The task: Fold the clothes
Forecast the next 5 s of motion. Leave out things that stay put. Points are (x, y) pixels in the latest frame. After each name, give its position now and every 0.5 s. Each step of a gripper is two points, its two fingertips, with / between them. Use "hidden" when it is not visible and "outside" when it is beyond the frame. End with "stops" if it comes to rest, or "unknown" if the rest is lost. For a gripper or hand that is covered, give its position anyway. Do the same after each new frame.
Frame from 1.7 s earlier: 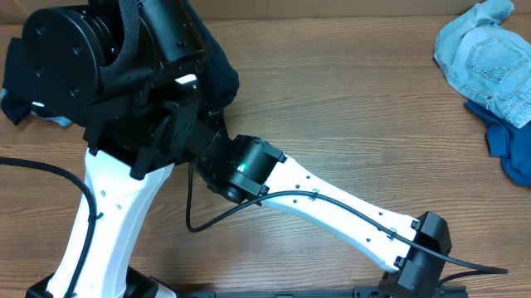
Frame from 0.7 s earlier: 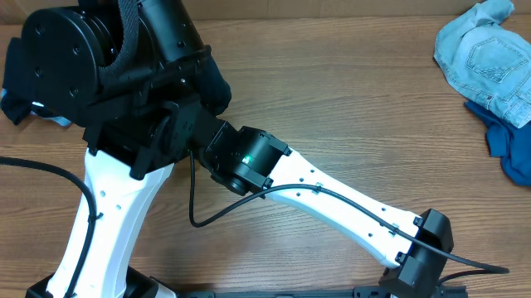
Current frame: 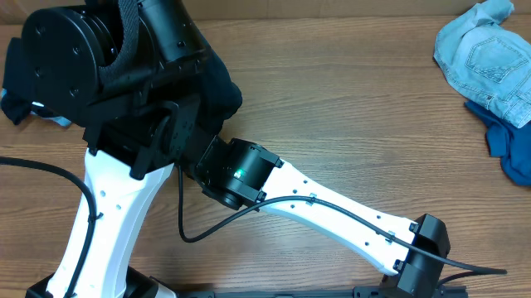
dark navy T-shirt: (196, 83) (195, 76) (196, 83) (236, 88) (299, 73) (285, 65) (307, 70) (344, 76) stops
robot's left gripper: outside outside outside outside outside (123, 3)/(139, 3) outside outside (220, 25)/(241, 31) (285, 80)/(300, 83) (285, 83)/(298, 86)
robot's right gripper: (145, 131)/(159, 126) (188, 115)/(188, 115) (236, 94)/(236, 94) (339, 42)/(339, 42) (414, 16)/(414, 16) outside outside outside outside stops

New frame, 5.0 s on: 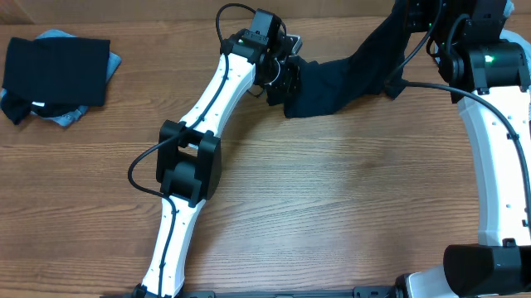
dark navy T-shirt: (347, 76) (347, 76) (339, 69) (320, 53) (299, 40) (280, 25) (276, 19) (274, 16) (272, 12) (273, 20) (275, 33)
robot's left gripper: (285, 83)/(298, 86) (283, 88)/(296, 90) (293, 87)/(293, 87) (237, 32)/(237, 32) outside outside outside outside outside outside outside
robot's right gripper: outside outside outside outside outside outside outside outside outside (416, 6)/(416, 6) outside

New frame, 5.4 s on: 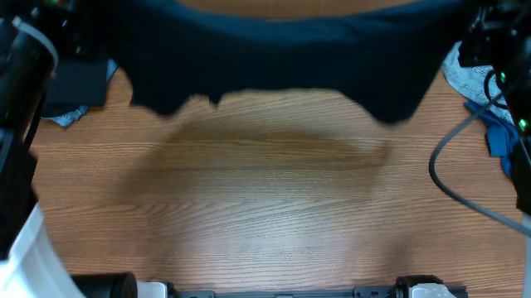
dark navy T-shirt: (280, 54) (282, 42) (284, 30) (286, 18) (281, 86) (292, 91) stops
robot's left gripper: outside outside outside (126, 11)/(127, 11) (137, 60)/(158, 60) (157, 61)/(184, 62) (200, 96)/(221, 98) (203, 120)/(218, 121) (190, 115)/(221, 121) (185, 112)/(208, 113) (203, 130)/(206, 130)
robot's right gripper: outside outside outside (405, 44)/(405, 44) (381, 100)/(403, 98) (375, 89)/(394, 91) (361, 109)/(374, 113) (373, 129)/(387, 134) (387, 98)/(404, 103) (380, 118)/(399, 127) (380, 115)/(401, 125)

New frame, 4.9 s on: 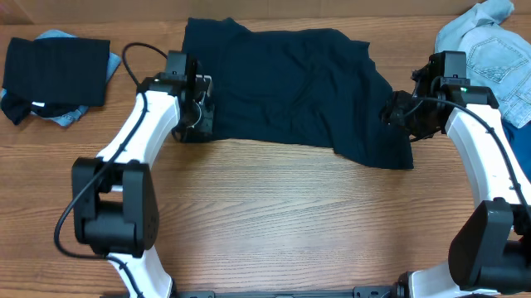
robot's left gripper: (201, 127)/(207, 127) (202, 137)/(205, 137) (205, 133)/(205, 133) (203, 132)/(206, 132) (199, 150)/(200, 150) (200, 111)/(210, 112) (206, 126)/(210, 126) (199, 142)/(200, 142) (186, 159)/(186, 159) (189, 110)/(207, 110) (203, 135)/(207, 135)
robot's right gripper: (380, 115)/(400, 124) (381, 117)/(402, 127) (381, 120)/(402, 130) (381, 121)/(403, 132) (380, 126)/(403, 136) stops

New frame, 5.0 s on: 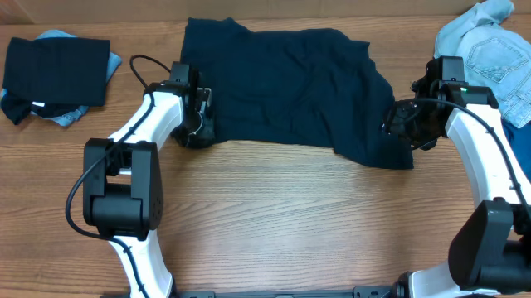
dark navy T-shirt: (290, 91) (283, 99) (273, 107) (270, 109) stops
robot's left gripper: (203, 137)/(206, 137) (189, 159)/(189, 159) (154, 174)/(154, 174) (164, 160)/(164, 160) (169, 161)/(169, 161) (166, 162)/(166, 162) (162, 160)/(163, 160) (169, 154)/(171, 153) stops
robot's right gripper: (380, 128)/(403, 138) (379, 134)/(403, 145) (376, 139)/(405, 153) (366, 170)/(376, 176) (368, 172)/(370, 173) (372, 189)/(372, 189) (375, 186)/(377, 188) (364, 151)/(377, 158) (364, 186)/(364, 186) (375, 190)/(376, 190) (373, 165)/(394, 181)

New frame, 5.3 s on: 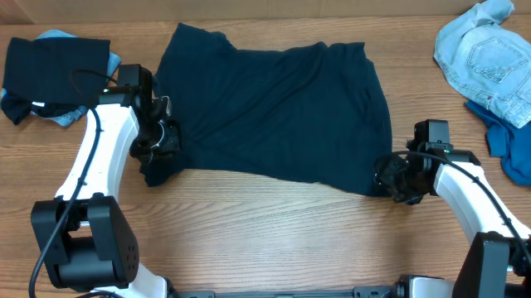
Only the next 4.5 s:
robot's left gripper: (172, 153)/(174, 153) (172, 153)/(174, 152) (172, 153)/(174, 153) (172, 153)/(174, 153) (172, 153)/(174, 152) (169, 155)/(174, 154) (154, 158)/(178, 155) (176, 158)/(197, 155) (178, 162)/(193, 161) (165, 157)/(194, 158)
robot's right gripper: (374, 179)/(392, 193) (387, 167)/(404, 182) (378, 176)/(393, 188) (384, 193)/(385, 194) (390, 202)/(390, 202) (393, 212)/(394, 213) (396, 212)/(396, 212) stops

